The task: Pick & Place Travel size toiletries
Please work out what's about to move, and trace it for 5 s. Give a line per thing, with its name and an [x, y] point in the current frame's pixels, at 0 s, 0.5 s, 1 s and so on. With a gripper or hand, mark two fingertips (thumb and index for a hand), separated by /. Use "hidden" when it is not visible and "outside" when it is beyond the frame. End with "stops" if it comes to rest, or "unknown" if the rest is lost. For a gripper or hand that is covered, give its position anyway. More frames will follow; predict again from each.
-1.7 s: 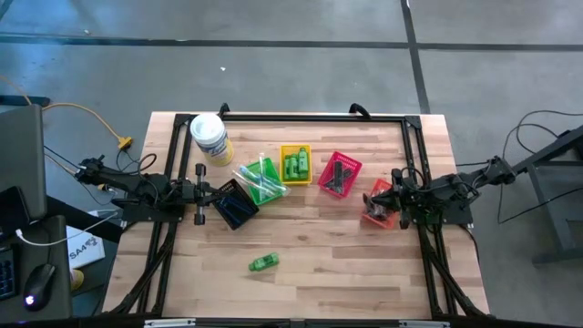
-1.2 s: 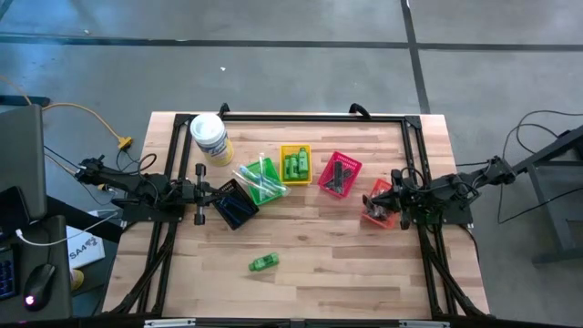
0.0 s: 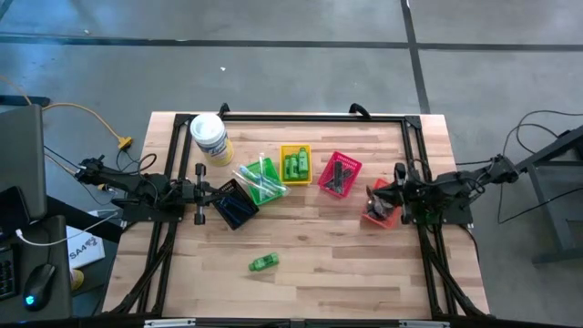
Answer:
robot's right gripper: [373, 193]/[373, 193] [357, 173]/[357, 173] [337, 162]/[337, 162] [336, 163]/[336, 163] [343, 175]/[343, 175] [343, 176]/[343, 176] [344, 174]/[344, 174] [342, 170]/[342, 170] [340, 170]/[340, 170] [337, 175]/[337, 175] [334, 177]/[335, 176]

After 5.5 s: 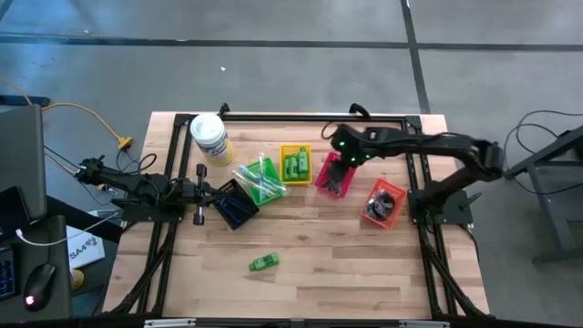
robot's left gripper: [229, 195]/[229, 195] [229, 196]/[229, 196] [229, 196]/[229, 196] [229, 195]/[229, 195] [229, 196]/[229, 196] [229, 193]/[229, 193] [235, 188]/[235, 188] [261, 206]/[261, 206] [268, 238]/[268, 251] [267, 247]/[270, 267] [262, 252]/[265, 271]
robot's right gripper: [332, 171]/[338, 166] [352, 168]/[353, 162] [383, 188]/[383, 188] [375, 199]/[375, 199] [372, 202]/[372, 202] stops

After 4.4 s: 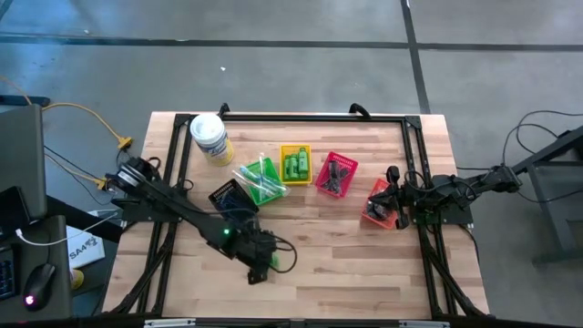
small green toiletry bottle: [263, 262] hidden hidden [274, 260] [264, 241] [246, 210] [239, 200] [239, 200] [234, 197] [229, 191] [239, 176]
robot's left gripper: [267, 243]/[270, 263] [262, 252]/[265, 271] [264, 249]/[266, 268] [265, 257]/[264, 265] [271, 232]/[269, 241] [248, 206]/[248, 215] [242, 198]/[242, 206] [242, 198]/[242, 207] [239, 197]/[240, 205] [233, 193]/[233, 201] [231, 169]/[234, 177]

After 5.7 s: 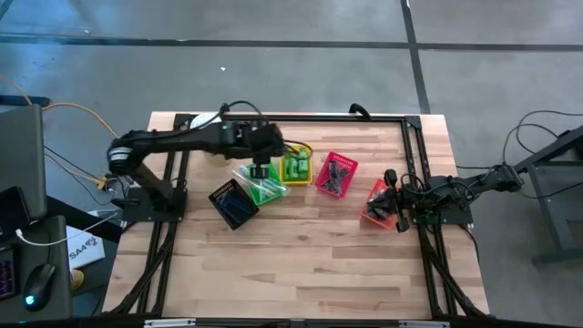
robot's left gripper: [268, 142]/[268, 150] [290, 143]/[286, 150] [297, 146]/[291, 149] [298, 151]/[292, 154] [298, 157]/[291, 160] [300, 154]/[288, 159] [292, 149]/[280, 157] [278, 151]/[277, 156] [269, 177]/[269, 177] [246, 186]/[246, 186] [239, 179]/[239, 179]

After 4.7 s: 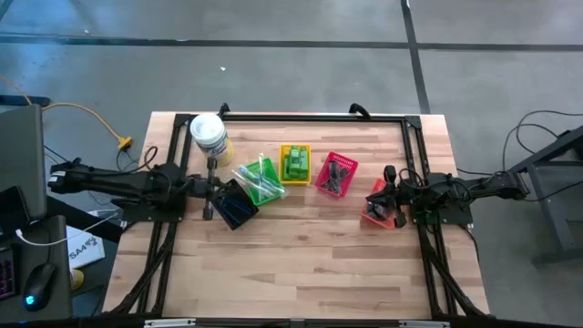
human hand: outside outside outside outside outside outside outside outside outside [6, 285]/[28, 283] [31, 271]/[52, 271]
robot's left gripper: [240, 190]/[240, 190] [237, 179]/[237, 179] [231, 184]/[231, 184] [232, 195]/[232, 195] [232, 200]/[232, 200] stops

